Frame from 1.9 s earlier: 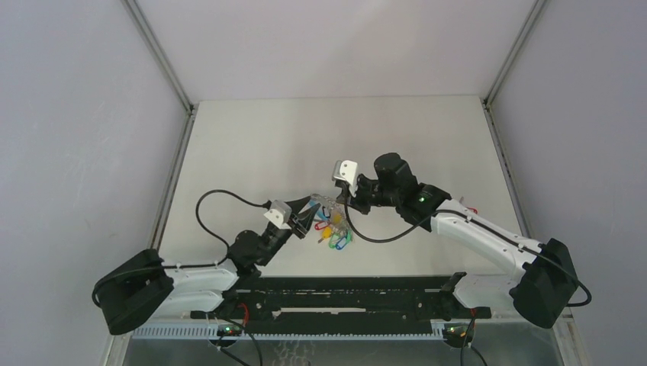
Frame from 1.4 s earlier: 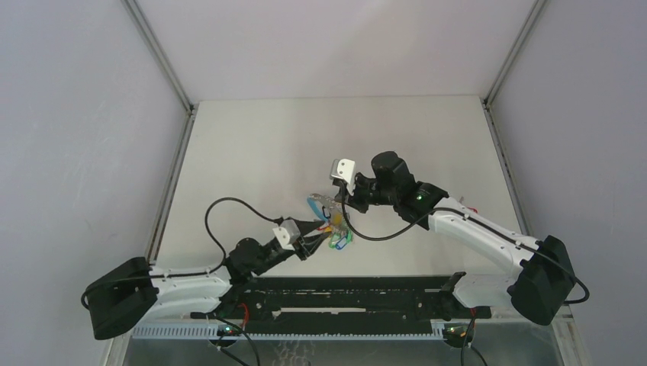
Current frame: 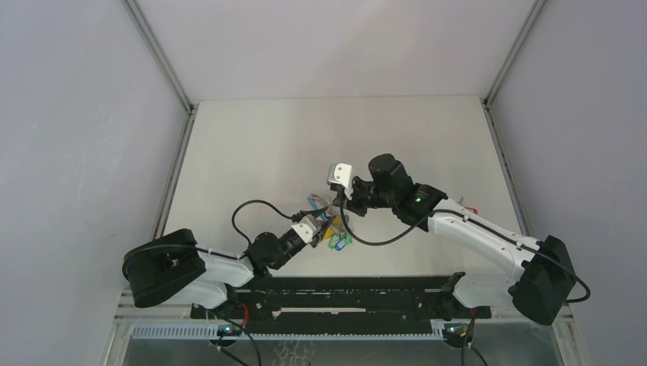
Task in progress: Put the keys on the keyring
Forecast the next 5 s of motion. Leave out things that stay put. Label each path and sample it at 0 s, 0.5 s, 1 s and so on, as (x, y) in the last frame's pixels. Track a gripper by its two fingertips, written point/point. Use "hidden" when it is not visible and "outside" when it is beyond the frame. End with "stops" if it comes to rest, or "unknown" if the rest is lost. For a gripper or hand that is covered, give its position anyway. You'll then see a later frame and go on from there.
robot's right gripper: (332, 203)/(332, 203) (331, 206)/(331, 205) (330, 208)/(330, 207) (336, 207)/(336, 206) (339, 205)/(339, 205) (343, 222)/(347, 205) (334, 226)/(338, 209) (335, 219)/(338, 208) (339, 212)/(340, 210) (341, 207)/(341, 207) (346, 208)/(346, 207)

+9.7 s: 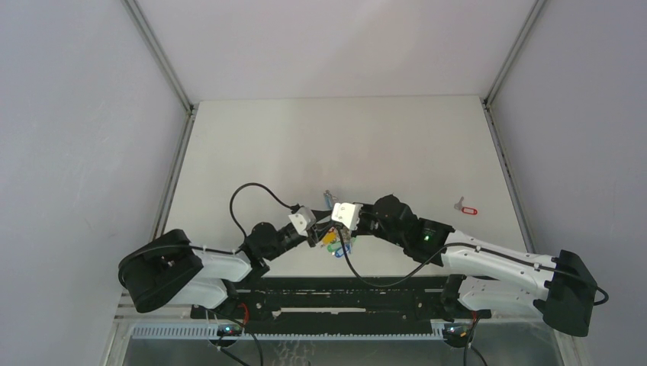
large keyring with tagged keys: (337, 220) (336, 222) (336, 223) (338, 224) (336, 225) (334, 223) (334, 220) (337, 214) (350, 202) (359, 200) (361, 199)
robot's left gripper: (333, 211)/(338, 218) (335, 208)/(339, 214) (338, 212)/(338, 212) (339, 212)/(339, 212) (338, 211)/(338, 211) (336, 208)/(336, 208) (330, 201)/(333, 203) (295, 187)/(309, 196) (271, 191)/(291, 195) (258, 195)/(282, 196) (243, 192)/(268, 186)
robot's right gripper: (348, 209)/(348, 209) (346, 211)/(347, 210) (348, 212)/(348, 211) (353, 211)/(354, 211) (355, 213)/(355, 212) (351, 214)/(352, 214) (354, 210)/(354, 209) (363, 200)/(364, 199) (376, 182)/(376, 182) (389, 187)/(392, 186) (396, 190)/(425, 186)

